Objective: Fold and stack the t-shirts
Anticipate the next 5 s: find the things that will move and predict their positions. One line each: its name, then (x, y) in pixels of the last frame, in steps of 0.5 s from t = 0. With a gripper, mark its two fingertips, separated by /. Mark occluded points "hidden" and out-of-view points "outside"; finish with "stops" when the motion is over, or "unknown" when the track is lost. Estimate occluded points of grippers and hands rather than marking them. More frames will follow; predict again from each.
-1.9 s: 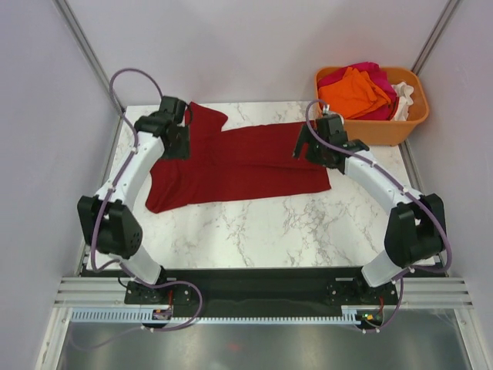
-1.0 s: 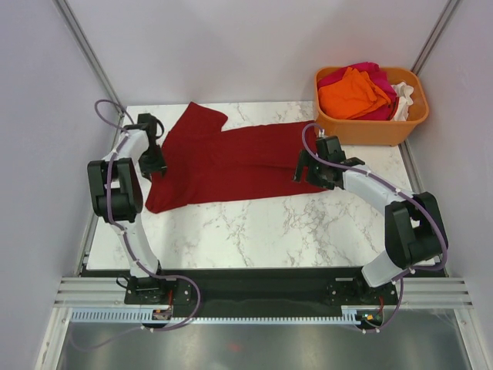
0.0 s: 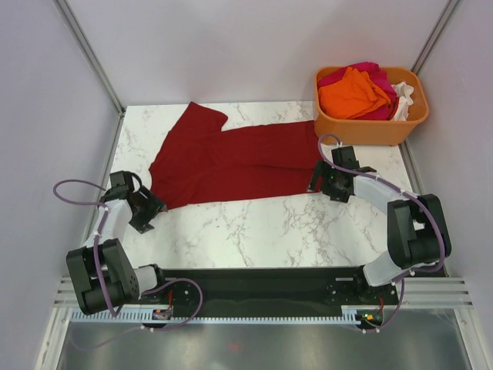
dark red t-shirt: (231, 162) (231, 162) (231, 162) (231, 162) (237, 175) (242, 185) (243, 192) stops
robot's left gripper: (153, 226)/(166, 210) (152, 227)/(164, 212) (150, 210)/(158, 198) (154, 202)/(154, 202) (140, 200)/(140, 200) (145, 204)/(145, 203) (140, 218)/(153, 195) (151, 154)/(165, 137) (183, 132)/(197, 121) (192, 129)/(206, 119) (215, 131)/(223, 124)
robot's right gripper: (308, 190)/(330, 198) (311, 181)/(327, 189) (311, 180)/(326, 187) (318, 185)/(318, 185) (324, 207)/(324, 207) (333, 215)/(333, 215) (329, 210)/(350, 226) (323, 176)/(345, 189) (316, 166)/(337, 176) stops

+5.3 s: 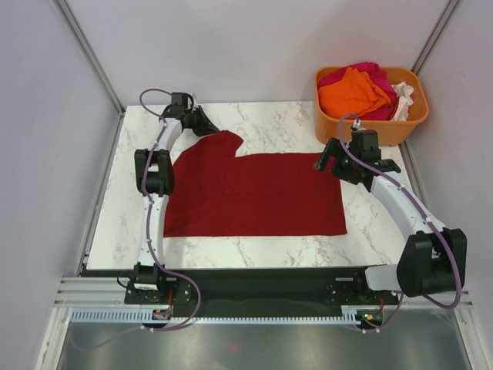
robot's left gripper: (219, 131)/(219, 131) (209, 134)/(221, 125) (217, 139)/(227, 134) (223, 140)/(223, 140) (219, 128)/(219, 128) (217, 131)/(217, 131) (205, 124)/(205, 124) (205, 128)/(205, 128) stops
robot's right gripper: (315, 166)/(337, 175) (313, 166)/(334, 175) (313, 166)/(334, 175) (314, 166)/(335, 176) (319, 158)/(339, 166) (327, 155)/(343, 161) (329, 153)/(345, 161) (326, 159)/(343, 169) (323, 156)/(339, 164) (328, 159)/(329, 159) (331, 165)/(331, 165)

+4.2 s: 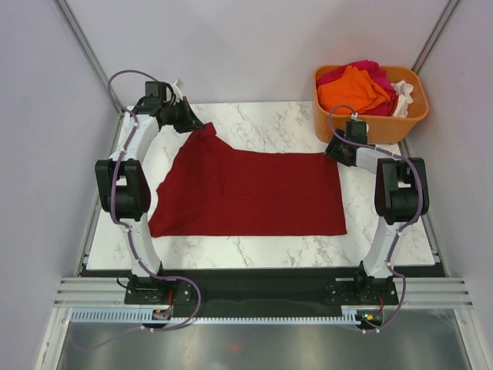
dark red t-shirt: (243, 192) (244, 191) (245, 190) (246, 189) (247, 205) (247, 208) (247, 208) (247, 208) (247, 208) (247, 210) (242, 203)
robot's left gripper: (204, 127)/(204, 127) (204, 129)/(204, 129) (203, 126)/(203, 126) (200, 142)/(200, 142) (187, 178)/(187, 178) (183, 195)/(183, 195) (178, 210)/(188, 207) (183, 205)/(188, 203) (190, 209)/(193, 207) (197, 225)/(198, 224) (202, 193)/(205, 190)
robot's right gripper: (325, 154)/(338, 160) (328, 159)/(328, 159) (332, 150)/(332, 150) (338, 149)/(338, 149) (342, 174)/(342, 174) (345, 191)/(345, 191) (334, 200)/(354, 211) (326, 192)/(342, 201) (326, 197)/(335, 201) (319, 190)/(323, 191) (297, 221)/(301, 222)

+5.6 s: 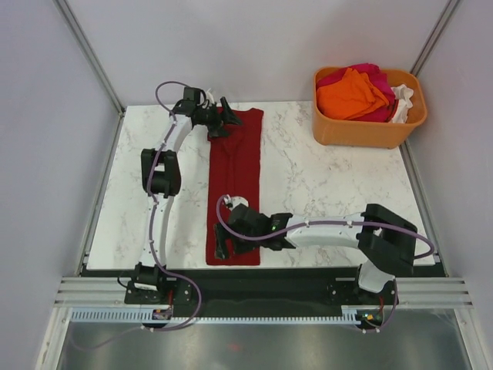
dark red t-shirt: (234, 187) (234, 187) (234, 187) (234, 187) (234, 187) (234, 188) (235, 184) (235, 174) (235, 166) stops
robot's left gripper: (229, 134)/(241, 124) (193, 110)/(209, 101) (200, 231)/(220, 225) (199, 254)/(218, 246) (207, 247)/(219, 240) (215, 254)/(224, 250) (216, 259)/(216, 259) (226, 233)/(226, 233) (226, 189)/(226, 189) (220, 176)/(220, 176) (201, 160)/(220, 150)
robot's right gripper: (216, 254)/(237, 246) (232, 220)/(257, 210) (262, 251)/(279, 247) (249, 255)/(264, 253) (243, 257)/(256, 255) (247, 256)/(259, 255) (260, 260)/(260, 260) (258, 235)/(258, 235) (257, 186)/(257, 186) (250, 172)/(259, 172) (262, 147)/(279, 149)

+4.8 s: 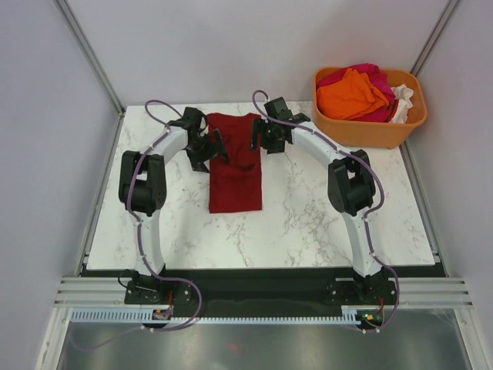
dark red t-shirt: (235, 163) (235, 163) (235, 163) (235, 163) (235, 163) (235, 163) (234, 165) (239, 177) (242, 176) (243, 171) (243, 167)
robot's left gripper: (210, 171)/(229, 160) (199, 156)/(221, 148) (198, 220)/(220, 213) (205, 215)/(223, 207) (214, 210)/(226, 205) (213, 209)/(231, 200) (219, 211)/(219, 211) (220, 223)/(220, 223) (220, 207)/(220, 207) (230, 173)/(230, 173) (233, 148)/(233, 148)
robot's right gripper: (250, 150)/(267, 152) (252, 163)/(257, 163) (254, 203)/(271, 203) (253, 206)/(265, 206) (256, 210)/(257, 210) (257, 210)/(257, 210) (257, 211)/(257, 211) (263, 225)/(263, 225) (262, 211)/(262, 211) (267, 177)/(267, 177) (267, 158)/(267, 158)

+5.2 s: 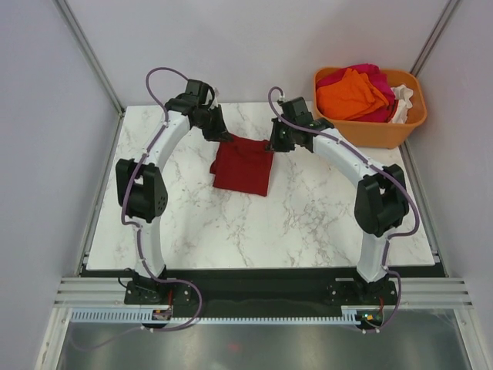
dark red t-shirt: (243, 164) (244, 160) (244, 160) (244, 160) (244, 160) (244, 159) (243, 157) (241, 155) (237, 154) (236, 155) (231, 154)
robot's left gripper: (231, 140)/(231, 140) (237, 136)/(238, 136) (200, 127)/(217, 115) (211, 154)/(228, 145) (221, 143)/(234, 137) (230, 138)/(240, 135) (238, 138)/(238, 138) (231, 127)/(231, 127) (221, 130)/(221, 130) (216, 139)/(216, 139) (200, 134)/(218, 126)
robot's right gripper: (268, 149)/(268, 149) (271, 145)/(274, 146) (275, 123)/(293, 130) (256, 138)/(263, 140) (261, 141)/(266, 143) (265, 146)/(270, 147) (269, 143)/(274, 144) (267, 141)/(272, 142) (260, 135)/(264, 136) (250, 141)/(252, 143) (243, 124)/(253, 131)

